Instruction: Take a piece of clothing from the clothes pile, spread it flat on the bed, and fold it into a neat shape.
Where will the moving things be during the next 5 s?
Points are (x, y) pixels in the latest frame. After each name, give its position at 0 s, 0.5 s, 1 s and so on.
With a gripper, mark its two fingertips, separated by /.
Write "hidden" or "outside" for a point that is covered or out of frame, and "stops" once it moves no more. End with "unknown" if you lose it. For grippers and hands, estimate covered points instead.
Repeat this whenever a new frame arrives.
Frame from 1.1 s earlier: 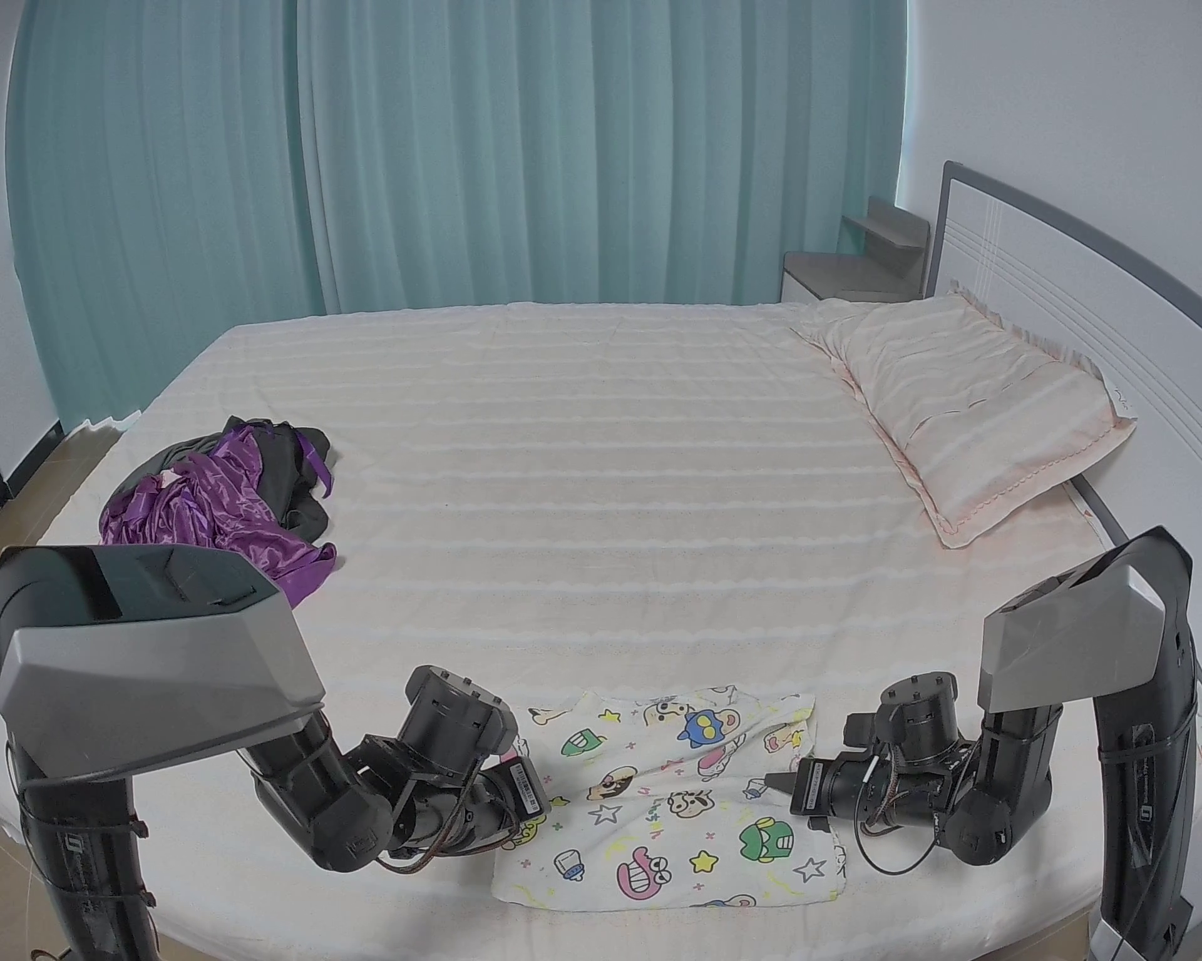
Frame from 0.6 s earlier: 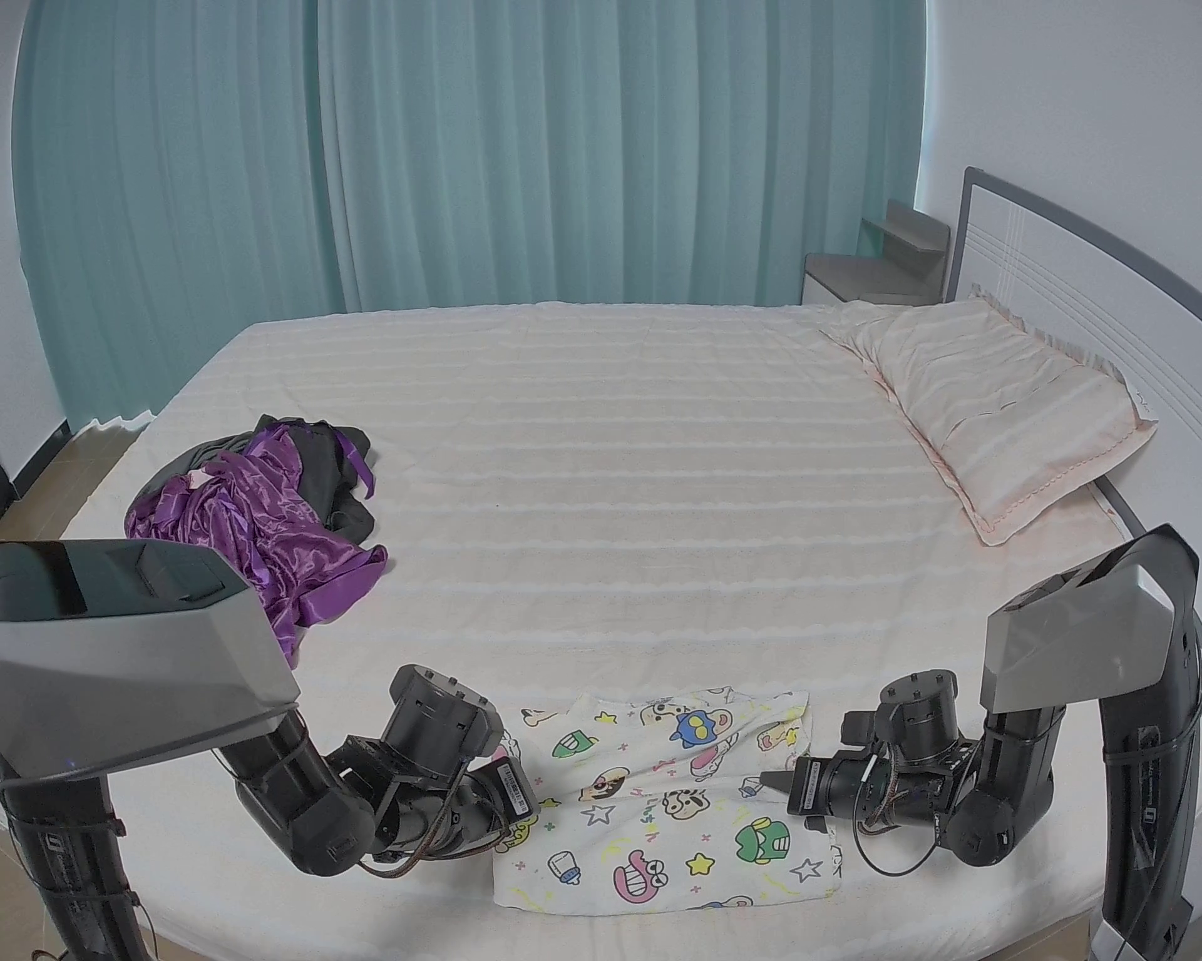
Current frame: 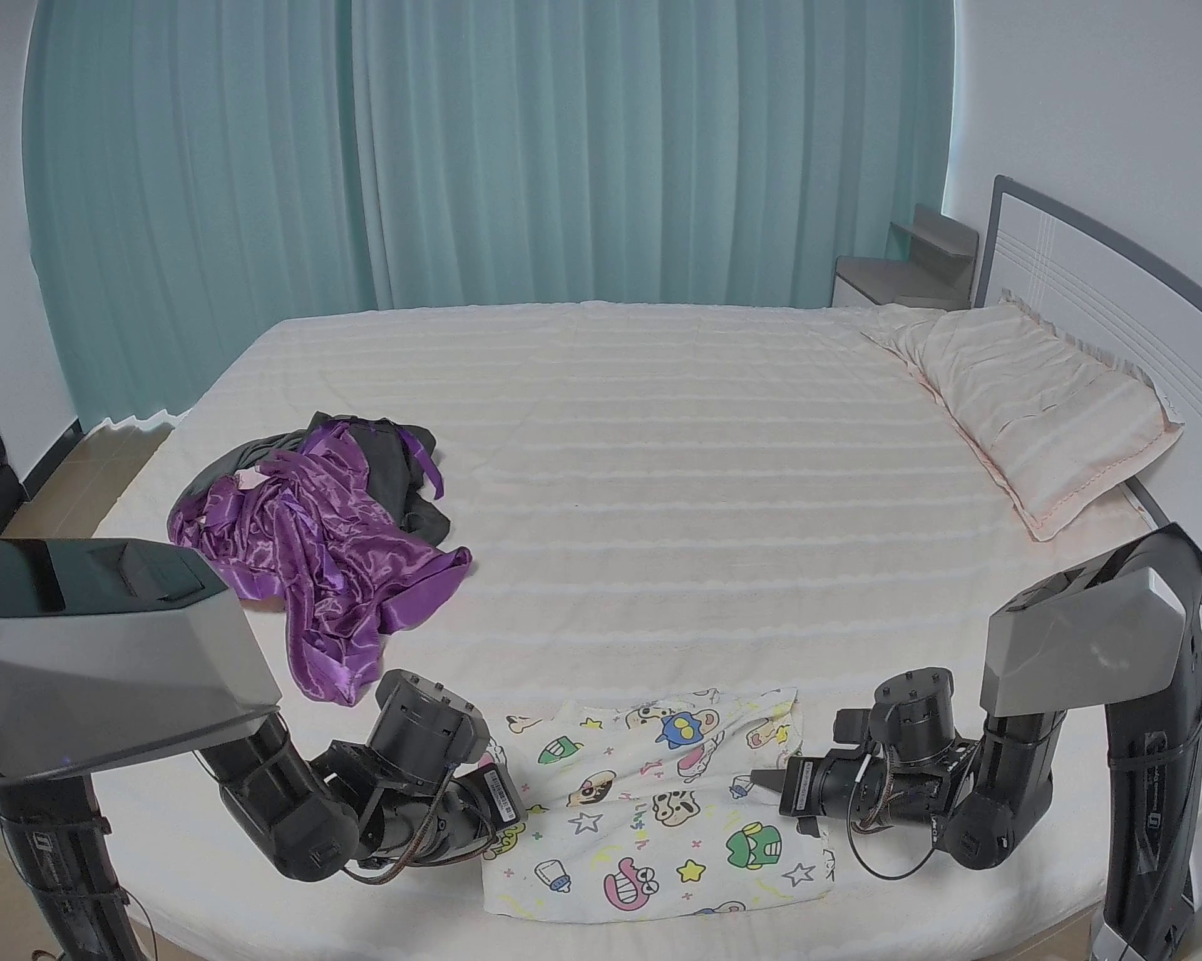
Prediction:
robot's left gripper: (498, 808)/(504, 806) (498, 809)/(503, 807) (492, 816)/(508, 808) (451, 824)/(524, 775) (427, 826)/(492, 771) (425, 827)/(490, 772) (426, 827)/(490, 772) (426, 827)/(491, 772) (427, 830)/(492, 775) (427, 830)/(492, 775) (409, 797)/(471, 738)
robot's right gripper: (759, 771)/(763, 771) (758, 770)/(762, 770) (745, 773)/(779, 774) (776, 806)/(840, 807) (780, 870)/(791, 868) (808, 877)/(813, 875) (777, 802)/(842, 794) (734, 704)/(799, 711) (768, 702)/(771, 703) (776, 686)/(790, 689) (792, 639)/(856, 659)

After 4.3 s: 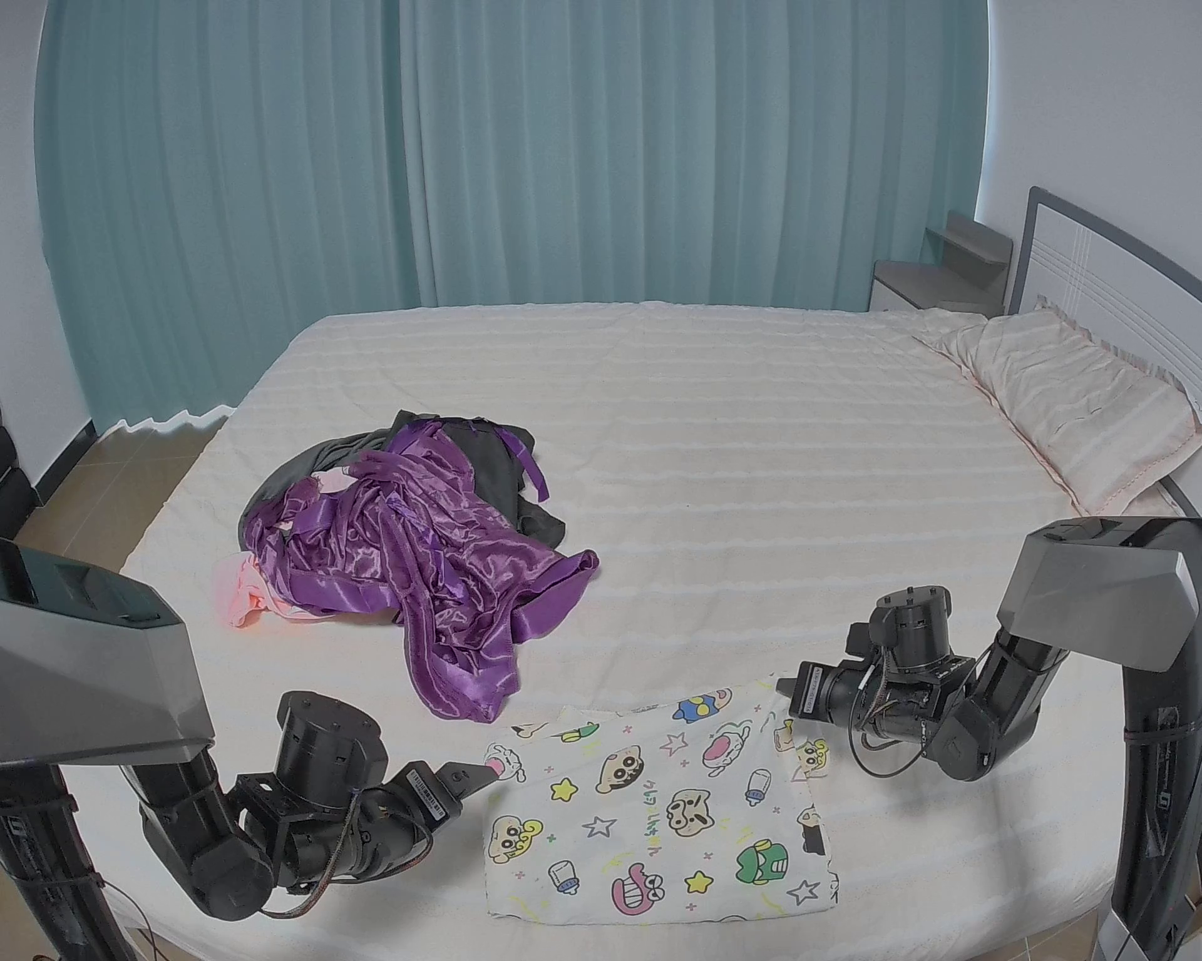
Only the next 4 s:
robot's left gripper: (427, 830)/(492, 775) (424, 825)/(489, 770) (327, 713)/(390, 654) (113, 651)/(174, 612) outside/(35, 693) outside/(44, 774) (23, 785)/(93, 806) (54, 802)/(137, 842) (52, 798)/(135, 840)
robot's right gripper: (781, 683)/(783, 684) (764, 665)/(829, 680) (863, 589)/(924, 615) (1017, 627)/(1067, 634) (1106, 782)/(1152, 757) (1133, 806)/(1195, 755) stops

